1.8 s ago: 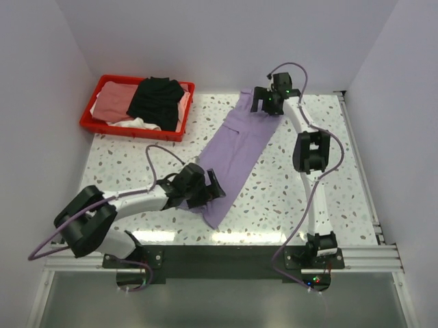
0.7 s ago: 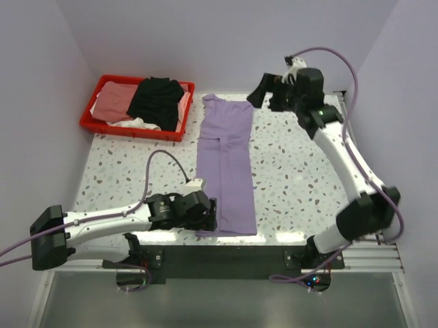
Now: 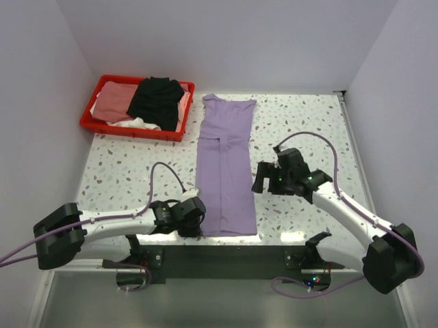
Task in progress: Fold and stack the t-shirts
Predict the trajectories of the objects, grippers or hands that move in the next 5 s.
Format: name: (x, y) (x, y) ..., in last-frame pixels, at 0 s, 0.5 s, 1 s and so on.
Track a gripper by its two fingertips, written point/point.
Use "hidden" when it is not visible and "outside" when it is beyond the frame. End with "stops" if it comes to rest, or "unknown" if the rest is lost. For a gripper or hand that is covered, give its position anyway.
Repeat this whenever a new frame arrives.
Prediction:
purple t-shirt: (227, 167) (227, 167) (227, 170) (227, 163) (228, 155) (228, 148) (228, 146) (228, 146) (228, 146) (228, 147) (230, 157)
robot's left gripper: (201, 234)/(201, 234) (202, 235)/(202, 235) (202, 237)/(202, 237) (202, 231)/(202, 231) (209, 182)/(209, 182) (206, 156)/(206, 156) (209, 150)/(209, 150) (194, 151)/(214, 147) (190, 188)/(205, 183) (202, 188)/(206, 186) (207, 197)/(207, 197)
robot's right gripper: (253, 189)/(273, 191) (252, 233)/(262, 233) (253, 237)/(253, 237) (249, 230)/(249, 230) (247, 182)/(247, 182) (246, 156)/(246, 156) (248, 149)/(248, 149) (237, 150)/(258, 152) (248, 186)/(265, 188) (248, 186)/(258, 188) (255, 197)/(255, 197)

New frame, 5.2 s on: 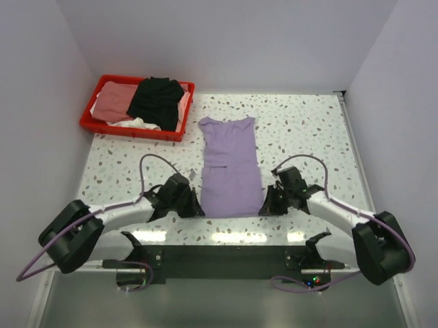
purple t-shirt: (231, 169) (231, 181) (227, 162) (224, 155) (225, 152) (225, 151) (225, 151) (225, 151) (227, 144) (257, 132) (303, 125)
robot's left gripper: (204, 214)/(204, 214) (203, 219)/(203, 219) (199, 165)/(199, 165) (197, 135)/(197, 135) (204, 122)/(204, 122) (194, 125)/(214, 119) (177, 148)/(197, 141) (159, 180)/(179, 171) (154, 183)/(175, 173) (148, 178)/(169, 166) (152, 170)/(172, 159)
robot's right gripper: (261, 214)/(261, 214) (262, 224)/(262, 224) (255, 170)/(255, 170) (252, 148)/(252, 148) (252, 137)/(253, 137) (248, 128)/(265, 135) (252, 148)/(270, 155) (244, 160)/(254, 162) (247, 146)/(249, 146) (285, 127)/(286, 127) (331, 127)/(332, 127)

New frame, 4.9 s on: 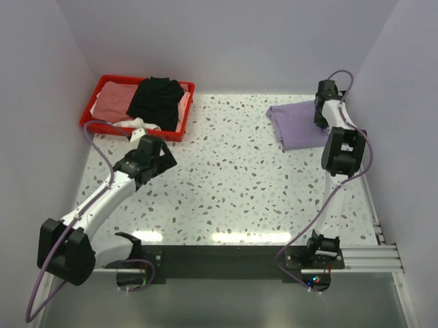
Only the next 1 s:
purple t-shirt: (301, 125) (309, 124) (312, 124)
robot's left gripper: (150, 172)/(171, 160) (153, 167)/(174, 155) (146, 155)/(167, 143)
robot's right gripper: (325, 126)/(326, 126) (331, 123)/(352, 128) (335, 104)/(359, 115)

